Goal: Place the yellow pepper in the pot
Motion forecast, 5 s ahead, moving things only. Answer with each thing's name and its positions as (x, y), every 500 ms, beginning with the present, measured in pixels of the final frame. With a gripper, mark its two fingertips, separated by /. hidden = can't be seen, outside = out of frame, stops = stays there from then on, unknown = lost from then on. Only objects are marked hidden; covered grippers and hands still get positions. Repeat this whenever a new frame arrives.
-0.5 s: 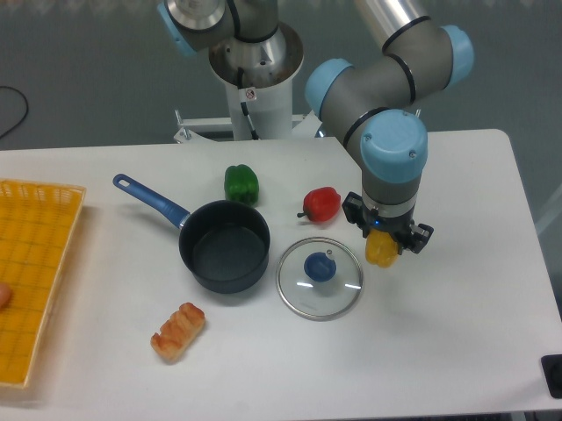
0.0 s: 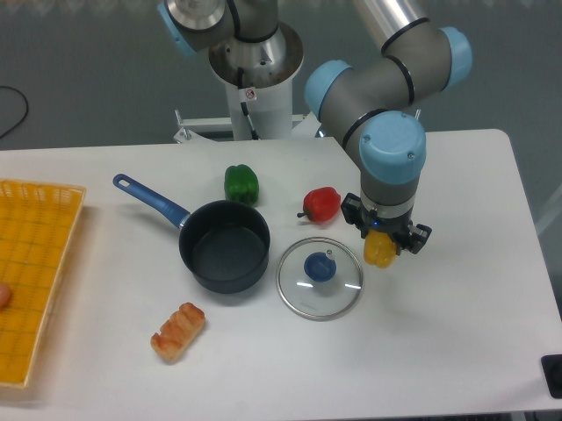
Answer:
yellow pepper: (379, 248) (348, 258) (316, 268) (264, 261) (225, 250) (223, 244) (223, 237) (234, 233) stops
gripper: (401, 256)/(370, 242) (389, 261)/(358, 248) (348, 277)/(316, 265) (280, 279)/(248, 267) (239, 257)/(211, 241) (233, 256)/(206, 240) (237, 253)/(209, 236) (239, 252)/(206, 231) (270, 258)/(230, 235) (357, 267)/(315, 241) (416, 254)/(373, 227)

